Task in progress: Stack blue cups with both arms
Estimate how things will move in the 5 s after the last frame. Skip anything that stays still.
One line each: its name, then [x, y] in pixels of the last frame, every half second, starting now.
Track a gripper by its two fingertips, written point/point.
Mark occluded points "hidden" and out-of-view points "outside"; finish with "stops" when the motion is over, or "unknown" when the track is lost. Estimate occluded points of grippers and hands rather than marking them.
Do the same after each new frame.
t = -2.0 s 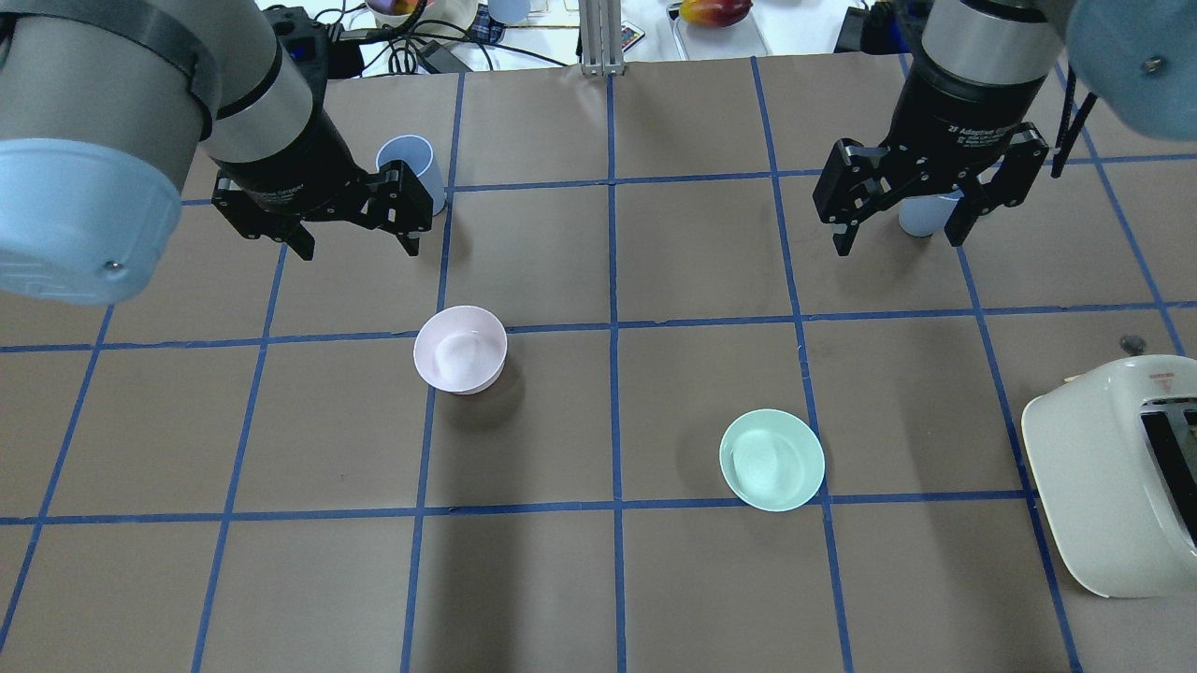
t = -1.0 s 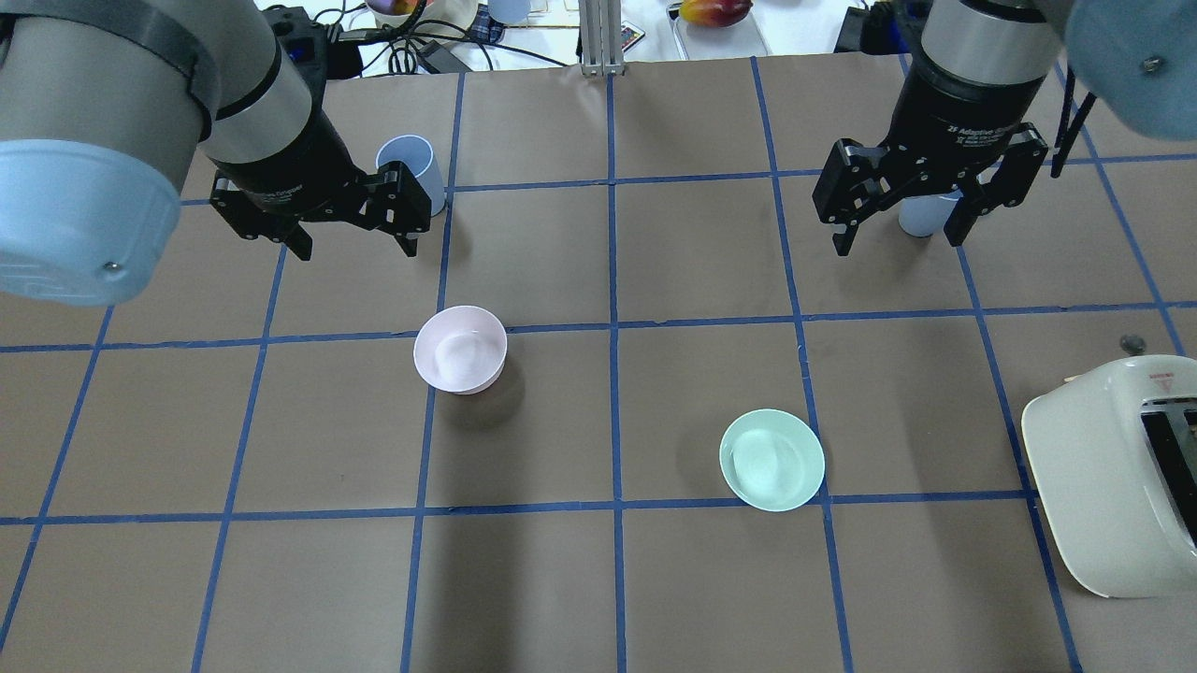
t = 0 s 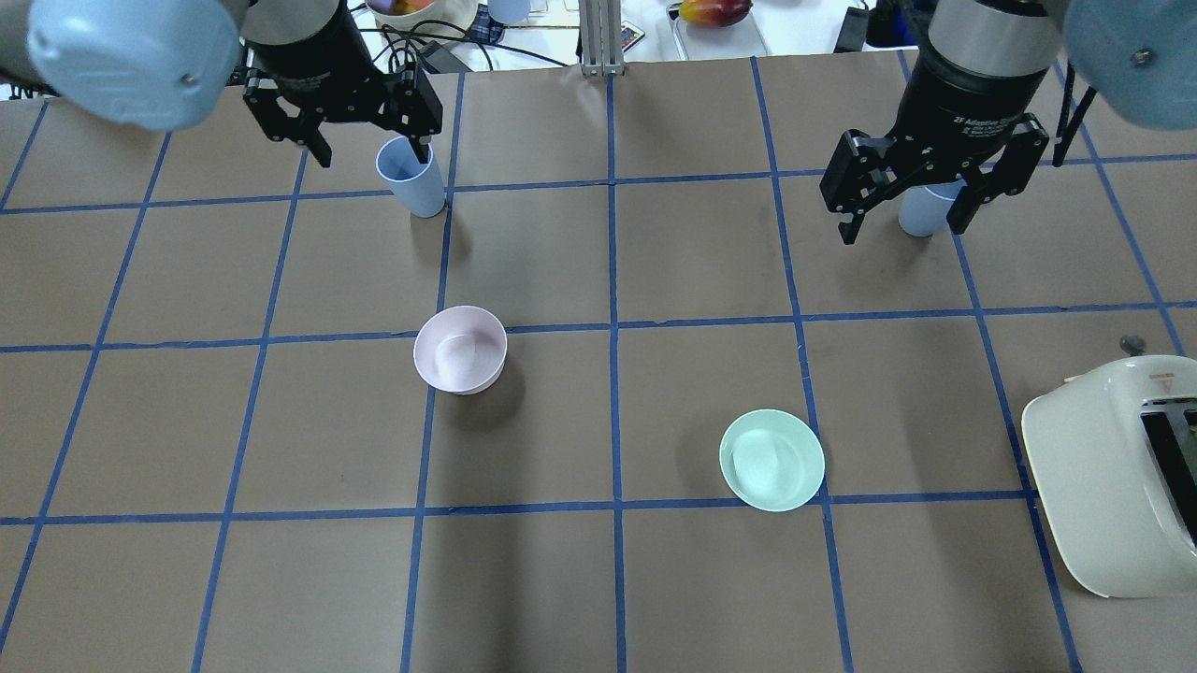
blue cup: [412, 176] [412, 176] [412, 176] [412, 176] [415, 174] [439, 171] [541, 202] [588, 255] [595, 282] [601, 302] [604, 303]
robot's left gripper: [334, 160]/[422, 155] [368, 108]/[439, 106] [395, 136]/[457, 135] [411, 157]/[454, 156] [428, 163]/[438, 162] [457, 154]/[460, 154] [568, 183]/[571, 183] [622, 245]/[625, 245] [624, 282]/[627, 282] [617, 281]/[639, 279] [570, 226]/[642, 218]
robot's right gripper: [849, 236]/[948, 227] [862, 211]/[956, 202] [890, 180]/[978, 175] [910, 131]/[991, 127] [962, 129]/[1036, 120] [962, 159]/[1030, 150] [958, 174]/[1024, 166] [952, 185]/[1015, 178] [947, 197]/[1001, 191] [971, 202]/[979, 201] [980, 193]/[983, 192]

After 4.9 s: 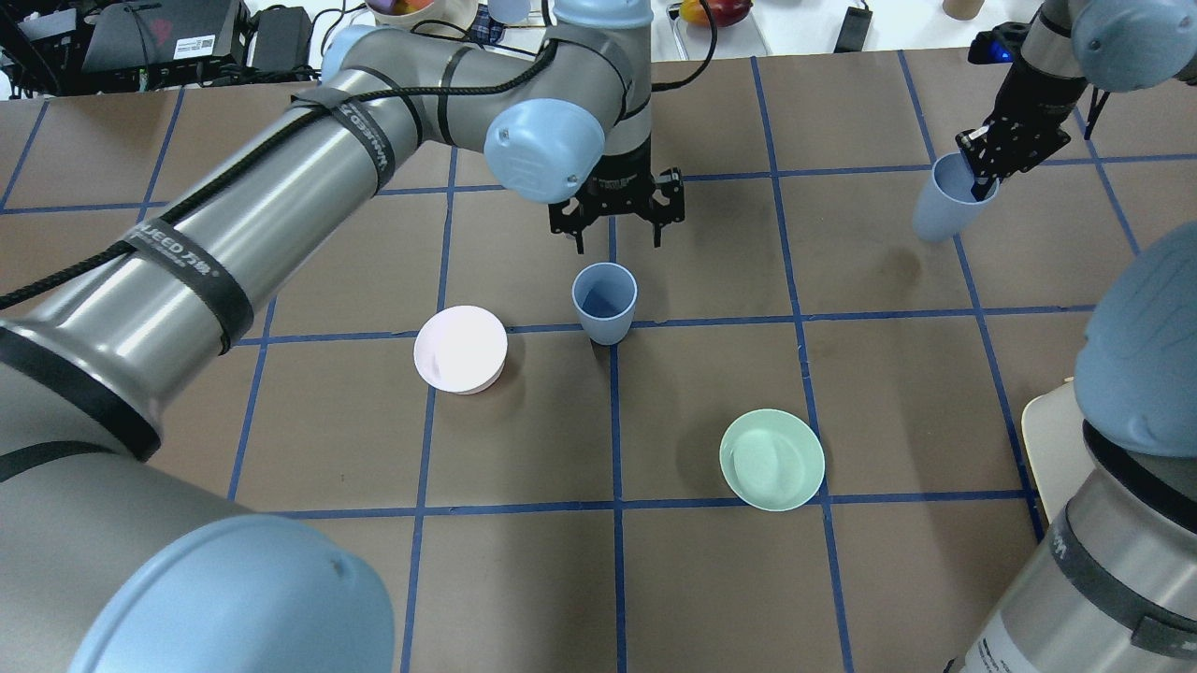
blue cup: [952, 196] [935, 181] [845, 180] [712, 211] [628, 239] [610, 252] [605, 260] [602, 268] [602, 280] stops
robot's left gripper: [583, 245]/[648, 238] [488, 160]/[575, 158] [326, 170]/[427, 164] [307, 211]/[403, 202] [308, 203]/[403, 194] stops
robot's right gripper: [979, 195]/[983, 195] [974, 181]/[978, 181] [874, 184]/[878, 185] [725, 215]/[730, 215] [657, 248]/[662, 248] [643, 255]/[647, 255] [635, 265]/[639, 265] [633, 270]/[638, 270] [616, 253]/[670, 257] [666, 177]/[749, 184] [796, 171]/[895, 175]

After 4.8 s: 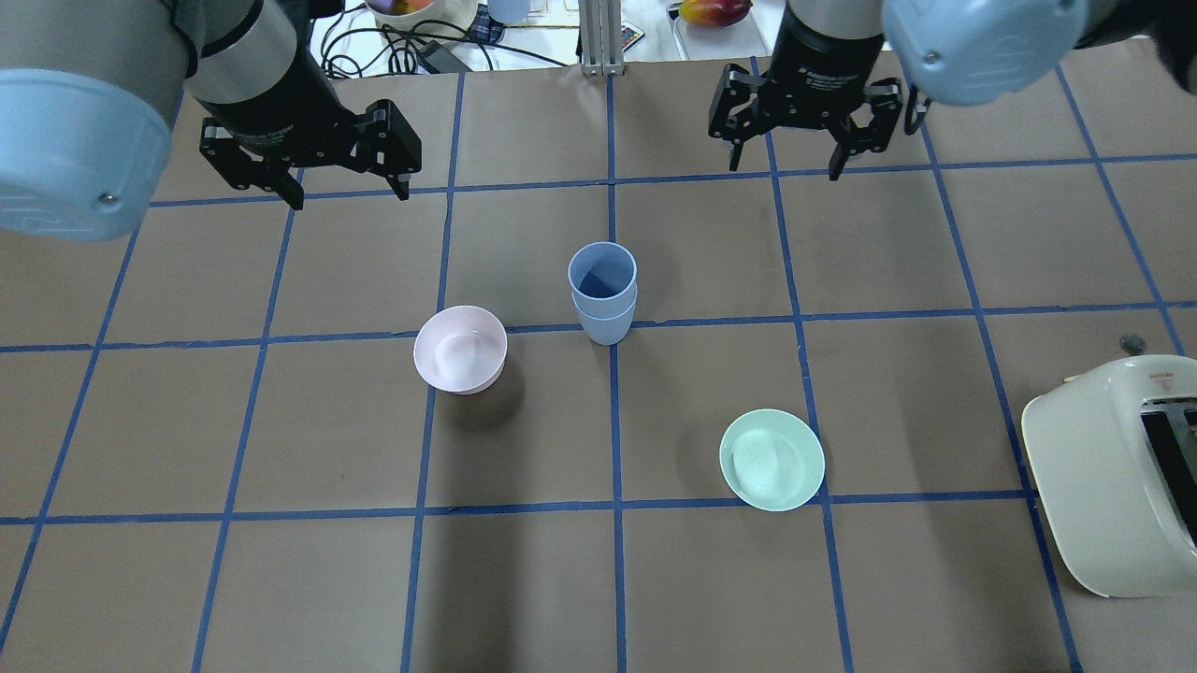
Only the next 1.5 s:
robot's right gripper: [736, 165]/[827, 173] [830, 180]/[936, 177] [829, 193]/[937, 190] [831, 211]/[941, 209]

